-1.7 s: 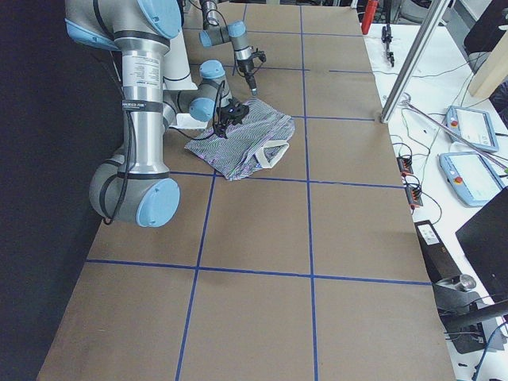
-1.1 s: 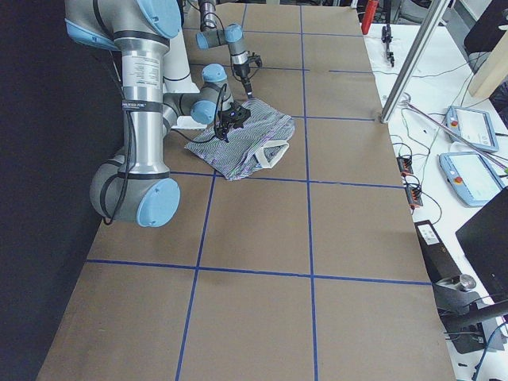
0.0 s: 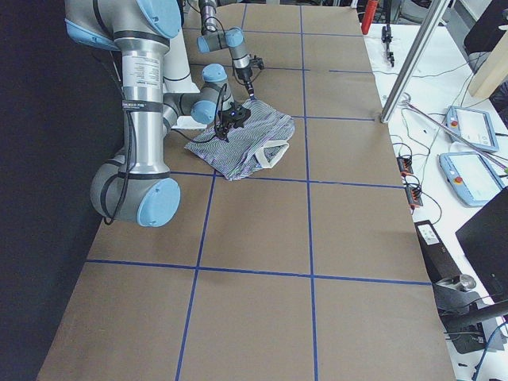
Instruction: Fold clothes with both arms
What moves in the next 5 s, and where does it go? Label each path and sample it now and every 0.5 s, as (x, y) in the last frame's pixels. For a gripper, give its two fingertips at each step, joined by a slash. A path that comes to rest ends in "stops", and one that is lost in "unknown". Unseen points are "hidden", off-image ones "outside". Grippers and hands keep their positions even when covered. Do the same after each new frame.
striped shirt with white collar: (244, 138) (259, 129) (273, 121) (280, 117) (284, 114) (288, 112) stops
robot's left gripper: (253, 100)/(253, 101) (265, 94)/(265, 94) (296, 84)/(296, 84) (326, 87)/(326, 88) (328, 81)/(329, 83) (312, 64)/(313, 67) stops
robot's right gripper: (242, 128)/(228, 141) (243, 127)/(229, 140) (246, 124)/(232, 137) (254, 108)/(240, 123) (263, 101)/(250, 116) (273, 106)/(265, 120) (274, 114)/(271, 125) (272, 117)/(272, 127) (273, 126)/(274, 136) (278, 134)/(280, 144) (286, 125)/(287, 135)

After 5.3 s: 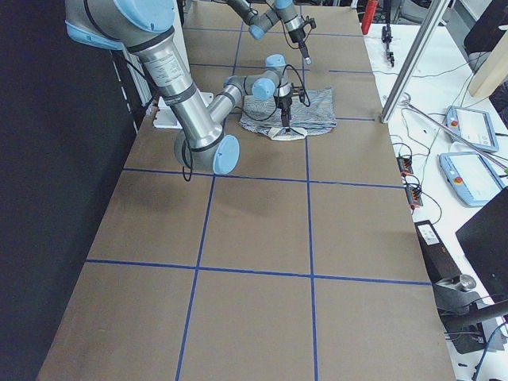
robot's right gripper: (290, 121)/(289, 132) (307, 116)/(306, 127) (313, 128)/(313, 139) (307, 121)/(304, 133) (278, 120)/(273, 129) (263, 118)/(256, 126) (252, 116)/(244, 124) (252, 118)/(244, 126) (254, 119)/(245, 127) (252, 121)/(244, 129) (250, 124)/(244, 129)

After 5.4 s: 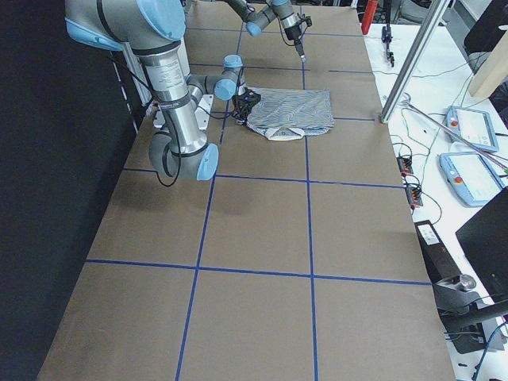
robot's left gripper: (304, 60)/(304, 63) (300, 60)/(301, 62) (269, 72)/(272, 74) (251, 81)/(254, 83) (246, 85)/(249, 88) (243, 88)/(246, 90) (242, 89)/(244, 92) (243, 90)/(243, 91) (242, 87)/(242, 87) (237, 75)/(237, 75) (250, 74)/(250, 74)
robot's right gripper: (246, 124)/(245, 125) (247, 120)/(246, 121) (247, 117)/(246, 117) (247, 117)/(246, 118) (247, 117)/(246, 118) (247, 116)/(246, 117) (247, 115)/(246, 116) (247, 116)/(246, 116) (247, 115)/(246, 115) (238, 108)/(237, 108) (260, 100)/(259, 101)

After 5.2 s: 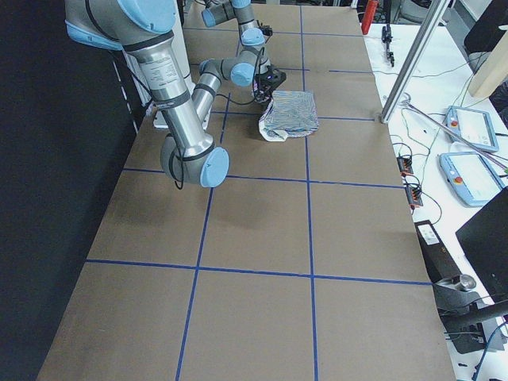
striped shirt with white collar: (287, 113) (290, 114) (293, 114) (295, 114) stops
robot's left gripper: (260, 74)/(260, 74) (287, 72)/(287, 73) (299, 72)/(299, 73) (310, 78)/(310, 78) (320, 80)/(320, 80) (322, 73)/(322, 74) (317, 63)/(317, 63) (315, 62)/(315, 62) (315, 63)/(315, 63) (314, 64)/(314, 64) (304, 82)/(304, 82)
robot's right gripper: (271, 100)/(270, 101) (299, 107)/(298, 108) (305, 109)/(305, 110) (311, 114)/(310, 114) (336, 107)/(325, 115) (330, 101)/(319, 110) (302, 106)/(300, 108) (298, 107)/(298, 107) (310, 115)/(310, 115) (332, 120)/(332, 120) (345, 116)/(345, 116)

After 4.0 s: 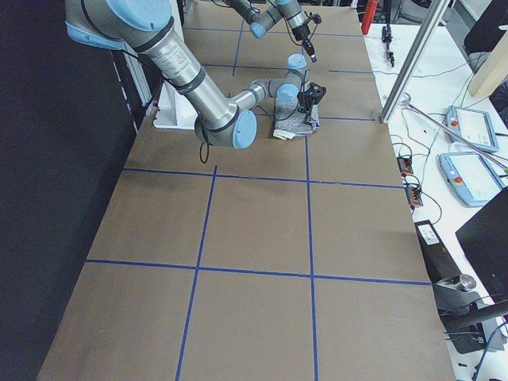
robot's left gripper: (315, 63)/(315, 63) (314, 64)/(314, 64) (304, 82)/(304, 82) (305, 99)/(305, 99) (314, 100)/(314, 100) (336, 90)/(336, 90) (336, 72)/(336, 72) (327, 43)/(327, 43) (328, 5)/(328, 5) outside outside
robot's right gripper: (310, 115)/(310, 115) (333, 120)/(333, 120) (346, 117)/(346, 117) (345, 125)/(345, 125) (340, 130)/(340, 130) (337, 132)/(337, 132) (336, 144)/(336, 144) (338, 184)/(338, 184) (334, 233)/(334, 233) (301, 247)/(301, 249) (282, 238)/(282, 256)

